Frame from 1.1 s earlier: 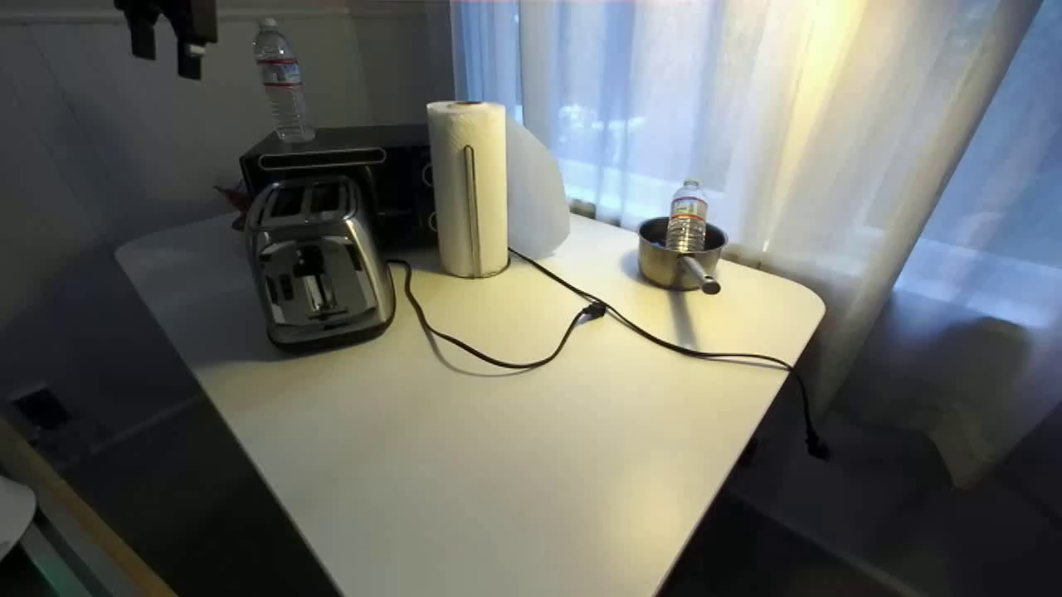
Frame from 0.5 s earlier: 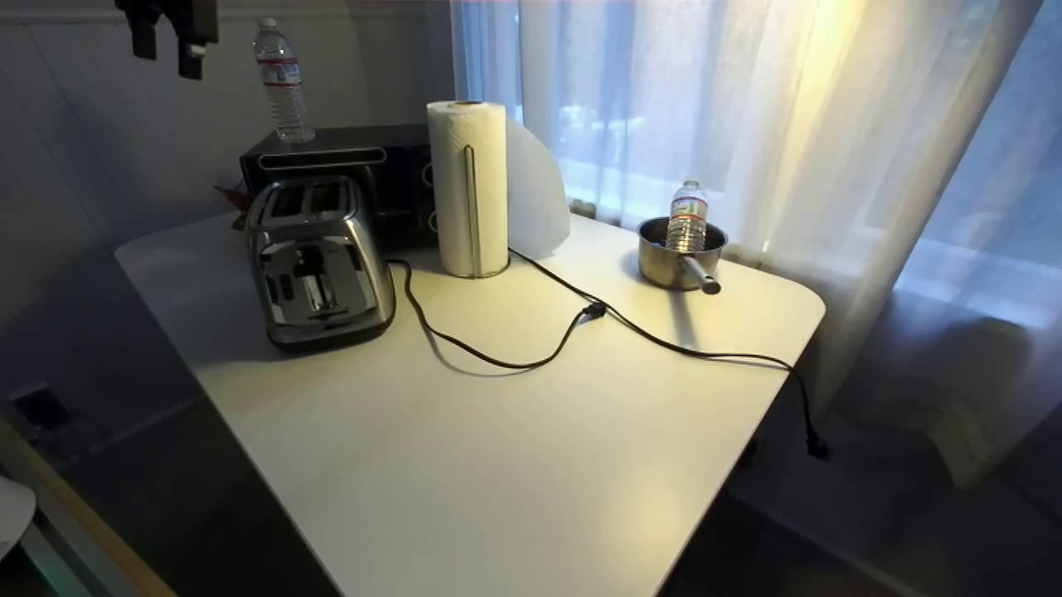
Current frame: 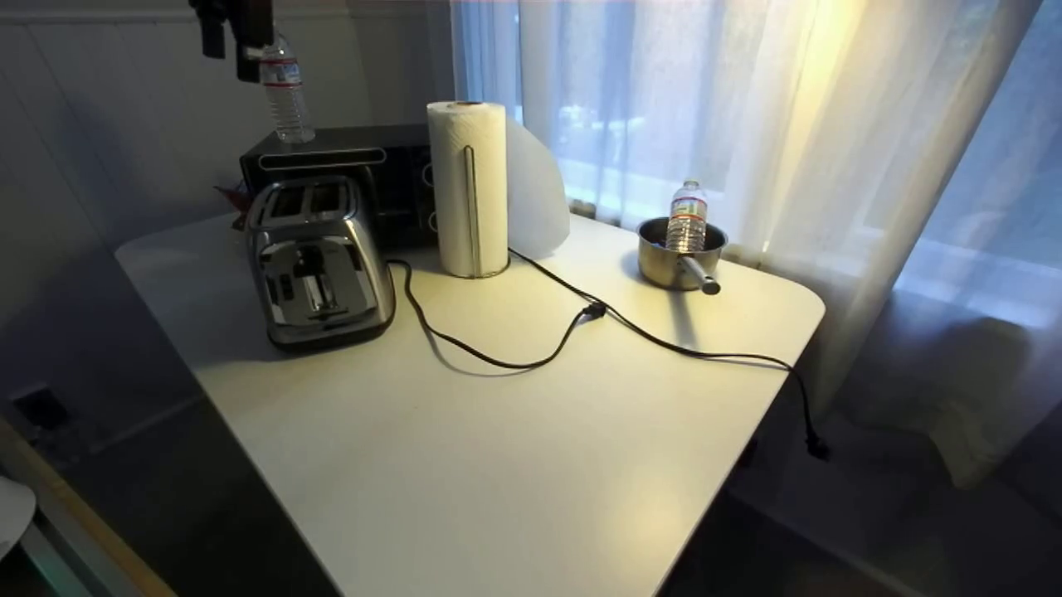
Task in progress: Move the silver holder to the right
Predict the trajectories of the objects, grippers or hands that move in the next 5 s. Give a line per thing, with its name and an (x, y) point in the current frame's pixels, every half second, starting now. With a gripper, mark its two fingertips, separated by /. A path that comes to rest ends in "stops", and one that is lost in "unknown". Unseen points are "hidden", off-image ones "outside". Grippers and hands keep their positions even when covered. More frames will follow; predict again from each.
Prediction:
gripper: (249, 81)/(218, 61) (318, 81)/(294, 58) (380, 122)/(361, 94) (442, 145)/(428, 118) (449, 150)/(436, 123) (456, 162)/(444, 133) (471, 167)/(460, 135) (480, 179)/(471, 147) (480, 187)/(473, 160) (479, 175)/(476, 165) (478, 172)/(477, 169)

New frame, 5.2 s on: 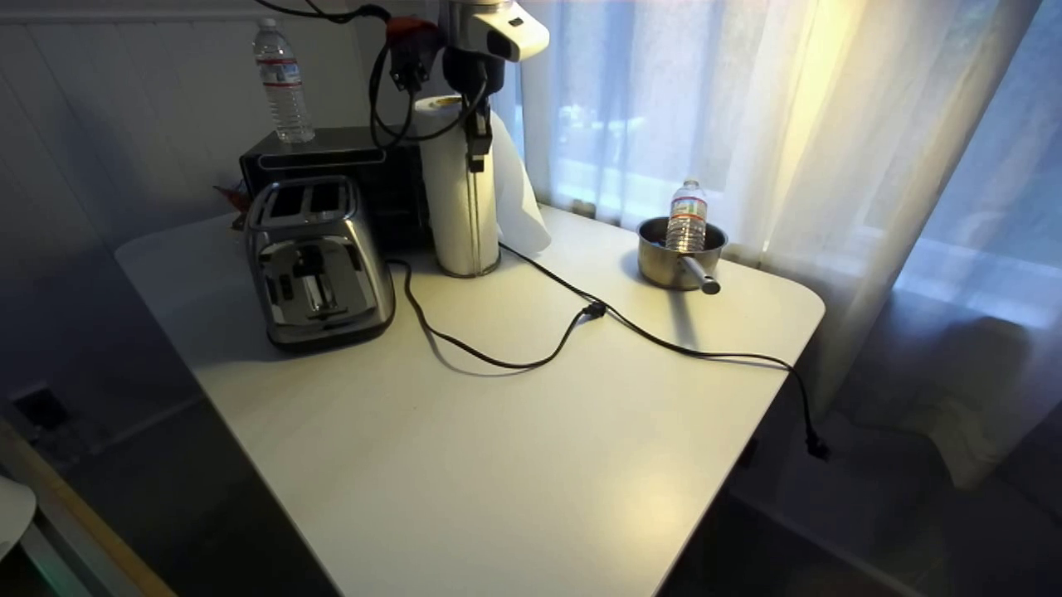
silver holder with paper towel roll: (460, 186) (478, 164) (522, 144) (566, 158) (588, 180) (594, 191) stops
gripper: (477, 172)/(476, 169) (492, 142)/(492, 139) (525, 118)/(526, 116) (567, 139)/(569, 137) (584, 162)/(586, 160) (588, 172)/(591, 169) (575, 163)/(589, 147) (549, 141)/(551, 117) (500, 110)/(484, 89) (423, 85)/(388, 72) (367, 108)/(313, 92)

